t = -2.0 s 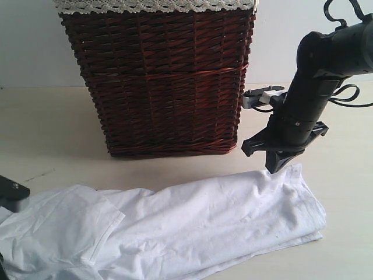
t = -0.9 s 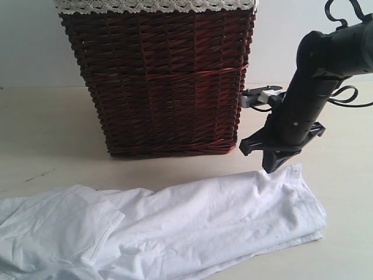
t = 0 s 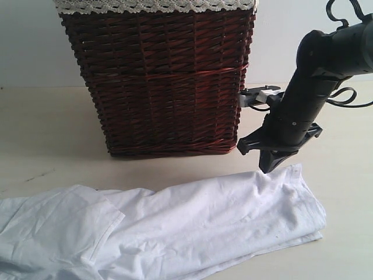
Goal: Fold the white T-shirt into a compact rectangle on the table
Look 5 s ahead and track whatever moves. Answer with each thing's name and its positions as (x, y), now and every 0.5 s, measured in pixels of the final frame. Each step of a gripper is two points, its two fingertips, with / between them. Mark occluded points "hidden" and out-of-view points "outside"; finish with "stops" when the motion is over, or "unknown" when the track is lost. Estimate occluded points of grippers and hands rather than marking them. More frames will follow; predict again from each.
white T-shirt: (154, 228) (153, 228) (150, 228) (149, 229) (148, 226) (148, 223) (148, 220) (147, 218) stops
robot's left gripper: outside outside outside outside outside (8, 231)/(10, 231) (19, 169)/(20, 169) (30, 255)/(56, 265) outside outside outside

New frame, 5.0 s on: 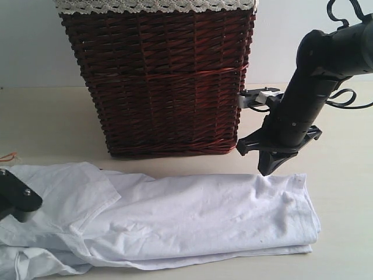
robot's left gripper: outside (49, 145)/(49, 147) (89, 152)/(90, 153) (72, 138)/(86, 160) (62, 211)/(62, 211) (65, 220)/(65, 220) (79, 161)/(85, 162) (73, 191)/(94, 196) (82, 201)/(87, 203) (78, 165)/(82, 168) (82, 130)/(94, 150)

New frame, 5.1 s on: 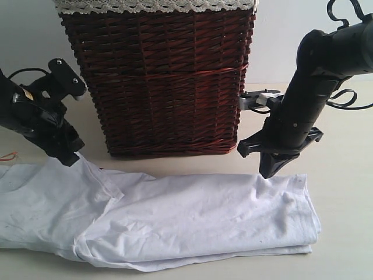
white T-shirt: (152, 214) (152, 214) (152, 214) (152, 214) (152, 214) (152, 214) (152, 214) (153, 215) (148, 213) (173, 216) (228, 226)
robot's left gripper: (82, 124)/(97, 145) (75, 204)/(76, 205) (62, 174)/(62, 175) outside outside outside outside outside/(0, 198) outside (123, 102)/(128, 99) (262, 170)/(310, 169)
robot's right gripper: (263, 177)/(264, 177) (263, 177)/(263, 177) (266, 172)/(267, 172) (279, 189)/(279, 189) (277, 183)/(277, 183) (276, 160)/(276, 160) (277, 161)/(277, 161) (277, 161)/(277, 161) (278, 137)/(278, 137) (275, 118)/(275, 118) (265, 119)/(273, 118)

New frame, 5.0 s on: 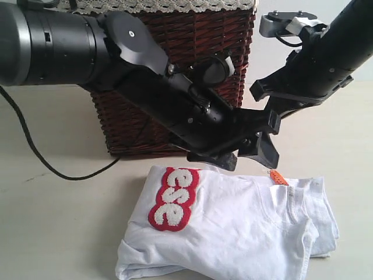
white T-shirt: (228, 226) (228, 226) (228, 226) (234, 220) (246, 214) (286, 202) (286, 202) (286, 202) (270, 212) (223, 225) (193, 231)
robot's left gripper: (262, 170)/(310, 169) (127, 63)/(146, 63) outside outside outside outside outside stops
robot's right gripper: (265, 119)/(273, 118) (283, 174)/(307, 175) (282, 199)/(305, 200) (283, 210)/(294, 211) (335, 149)/(337, 149) outside (277, 154)/(277, 154) (258, 201)/(258, 201) (247, 222)/(247, 222) (185, 254)/(185, 253) (136, 218)/(136, 218)

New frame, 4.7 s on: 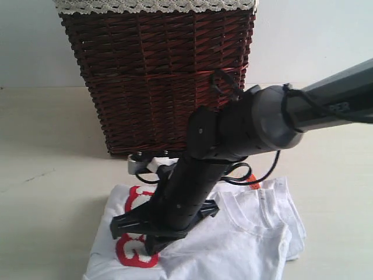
white T-shirt: (198, 230) (189, 232) (189, 232) (189, 231) (198, 225) (224, 209) (223, 211) (216, 217) (202, 225) (196, 227) (191, 229)
robot's right gripper: (149, 253)/(149, 253) (193, 192)/(193, 192) (235, 192)/(269, 192) (244, 222)/(265, 220) (256, 164)/(257, 163) (284, 152)/(306, 141) (237, 173)/(237, 173) (187, 252)/(187, 252) (108, 271)/(109, 271) (191, 189)/(191, 189) (261, 218)/(262, 218)

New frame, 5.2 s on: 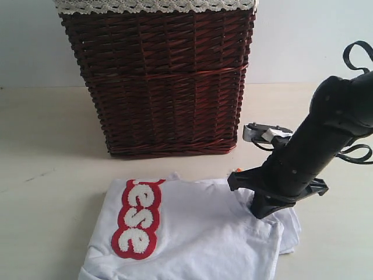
robot's right gripper: (252, 217)/(253, 217) outside outside stops

